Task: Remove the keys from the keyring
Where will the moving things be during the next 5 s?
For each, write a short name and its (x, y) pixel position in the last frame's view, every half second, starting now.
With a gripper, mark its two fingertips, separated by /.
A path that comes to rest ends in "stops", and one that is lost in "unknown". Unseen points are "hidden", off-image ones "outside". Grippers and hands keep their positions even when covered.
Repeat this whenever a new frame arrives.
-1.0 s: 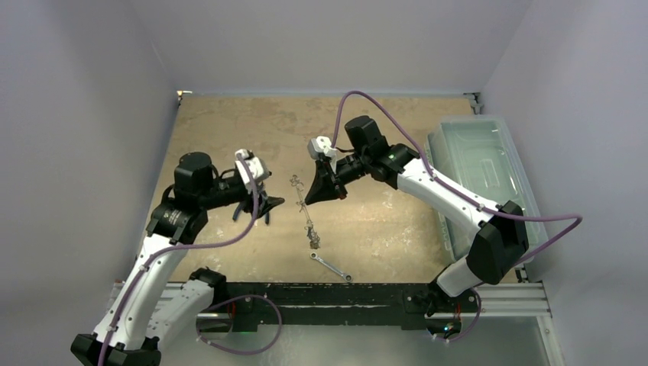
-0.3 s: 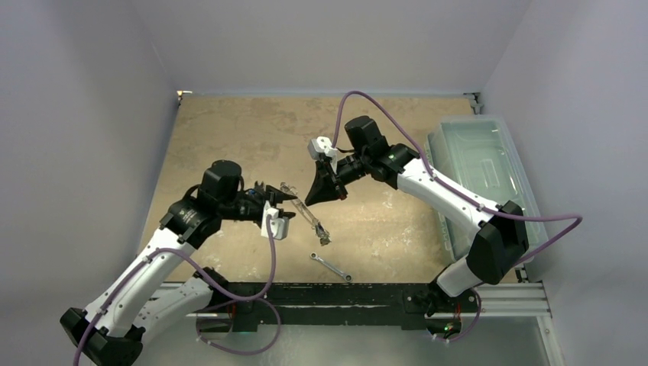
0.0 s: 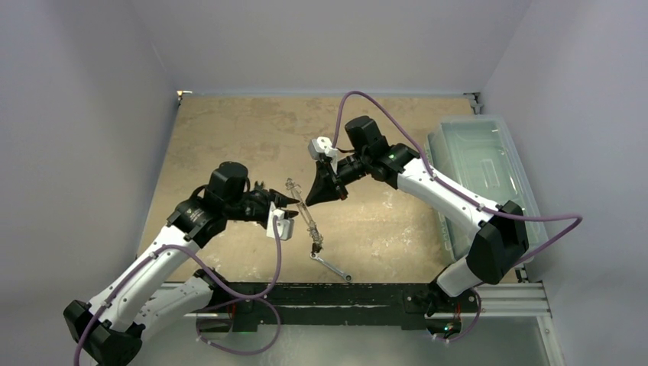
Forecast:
large metal keyring with tagged keys: (306, 213) (307, 214) (306, 213) (306, 211) (308, 210) (320, 207) (332, 205) (342, 202) (347, 201) stops
small silver key: (300, 207) (302, 210) (299, 206) (296, 202) (292, 195) (290, 195) (287, 194) (288, 198) (291, 198) stops
robot's left gripper: (300, 202)/(299, 212) (303, 202)/(302, 209) (301, 204)/(301, 206) (300, 200)/(300, 202) (293, 189)/(293, 191) (288, 186)/(289, 187) (283, 184)/(284, 184) (284, 188)/(285, 188) (288, 188)/(289, 188) (292, 190)/(295, 191) (268, 160)/(291, 168)
robot's right gripper: (306, 203)/(306, 203) (306, 203)/(306, 203) (306, 204)/(306, 203) (306, 203)/(306, 203) (306, 203)/(306, 203) (314, 200)/(314, 199) (335, 190)/(335, 190) (332, 176)/(332, 176) (342, 182)/(345, 179) (336, 179)/(349, 164) (345, 173)/(359, 154)

